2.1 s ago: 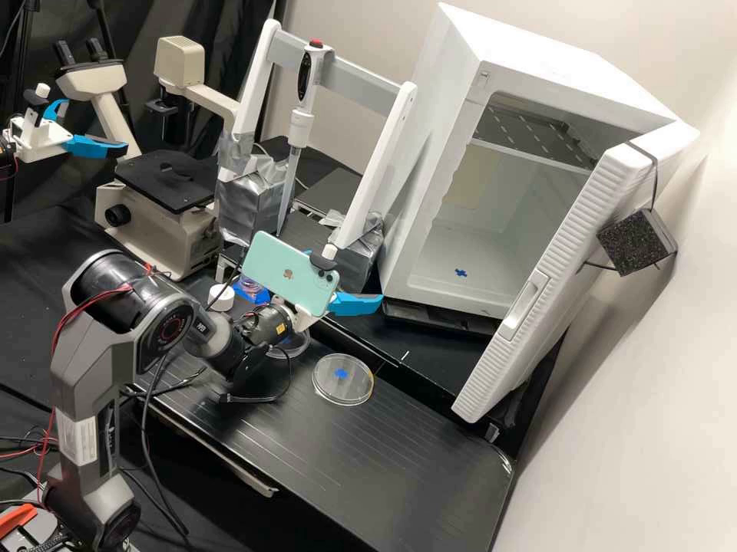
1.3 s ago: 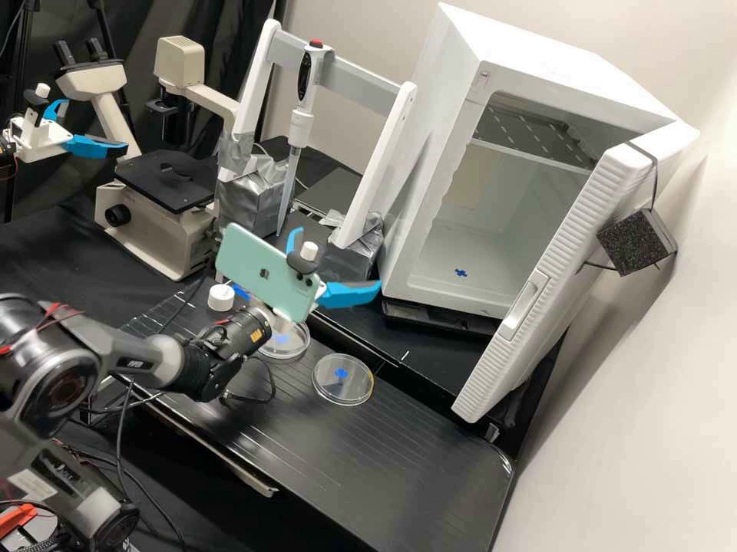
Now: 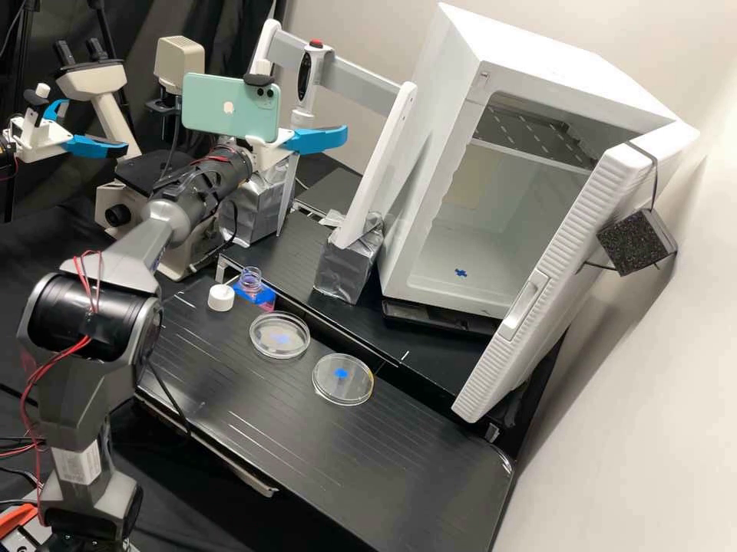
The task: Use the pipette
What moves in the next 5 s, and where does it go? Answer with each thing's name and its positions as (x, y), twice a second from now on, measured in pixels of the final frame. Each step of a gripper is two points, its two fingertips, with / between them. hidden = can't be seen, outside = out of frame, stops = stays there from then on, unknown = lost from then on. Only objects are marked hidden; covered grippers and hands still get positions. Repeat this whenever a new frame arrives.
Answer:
white pipette with red button: (301, 127) (301, 127) (301, 127) (301, 127) (302, 127) (304, 128) (301, 125) (307, 109) (301, 124) (291, 151) (289, 167)
robot's right gripper: (341, 132)/(261, 112) (320, 118)/(300, 113) (322, 121)/(302, 116) (323, 121)/(303, 116) (323, 122)/(302, 117) (321, 123)/(300, 118) (320, 123)/(299, 117) (318, 97)/(296, 90) (319, 111)/(296, 101) (306, 158)/(284, 147) (309, 167)/(287, 155)

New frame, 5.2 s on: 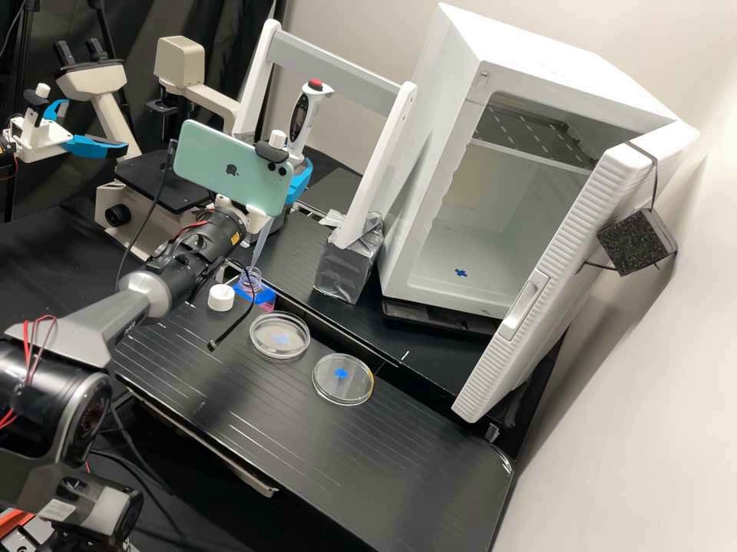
white pipette with red button: (288, 174) (287, 177) (278, 193) (280, 187) (281, 201) (272, 212) (275, 206) (278, 201) (287, 187) (298, 191) (304, 222)
robot's right gripper: (306, 165)/(284, 154) (304, 169)/(283, 158) (294, 185)/(273, 174) (297, 183)/(276, 170) (298, 195)/(278, 183) (285, 209)/(266, 198) (287, 230)/(269, 219) (291, 214)/(272, 202) (301, 177)/(280, 162) (315, 187)/(292, 172) (330, 225)/(306, 210)

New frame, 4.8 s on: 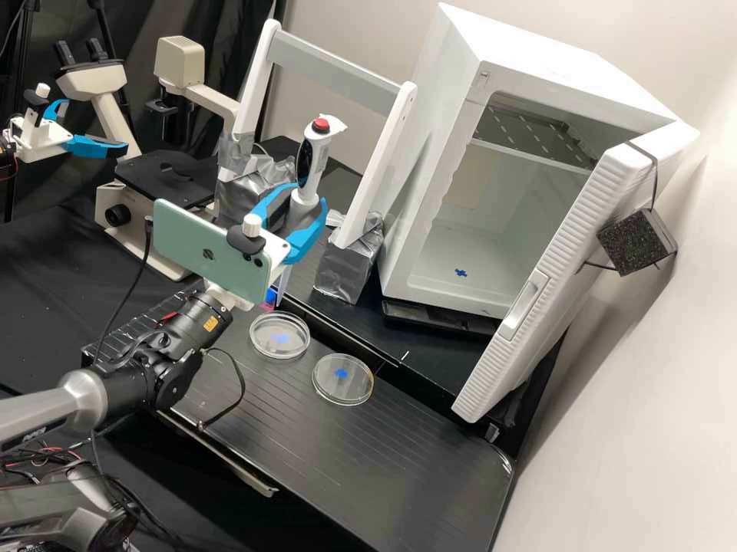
white pipette with red button: (301, 214) (309, 235) (312, 233) (312, 227) (311, 191) (311, 139) (311, 99) (313, 113) (314, 126) (305, 129) (299, 127)
robot's right gripper: (320, 209)/(296, 195) (331, 235)/(308, 219) (335, 232)/(312, 216) (334, 231)/(311, 214) (322, 161)/(296, 148) (313, 107)/(288, 99) (334, 87)/(309, 80) (322, 101)/(299, 94) (336, 119)/(314, 112) (320, 126)/(298, 116) (310, 120)/(288, 111)

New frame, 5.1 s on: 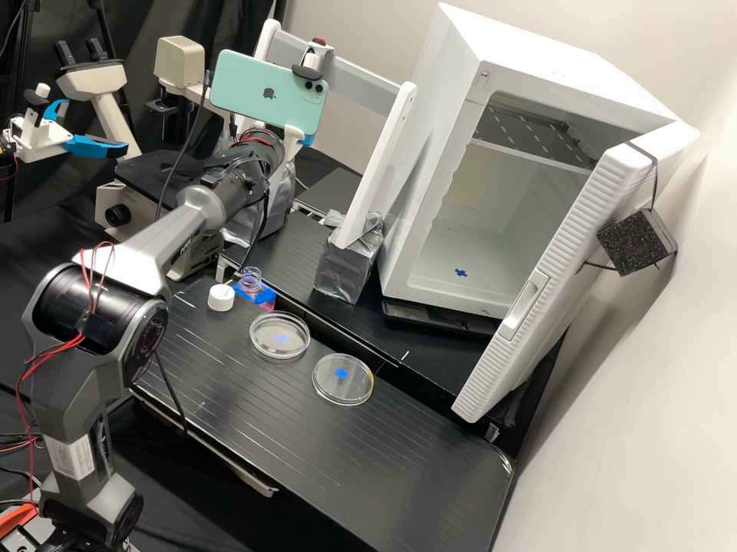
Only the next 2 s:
robot's right gripper: (311, 120)/(289, 111) (351, 142)/(268, 107) (348, 143)/(265, 110) (375, 192)/(297, 146) (372, 200)/(287, 147)

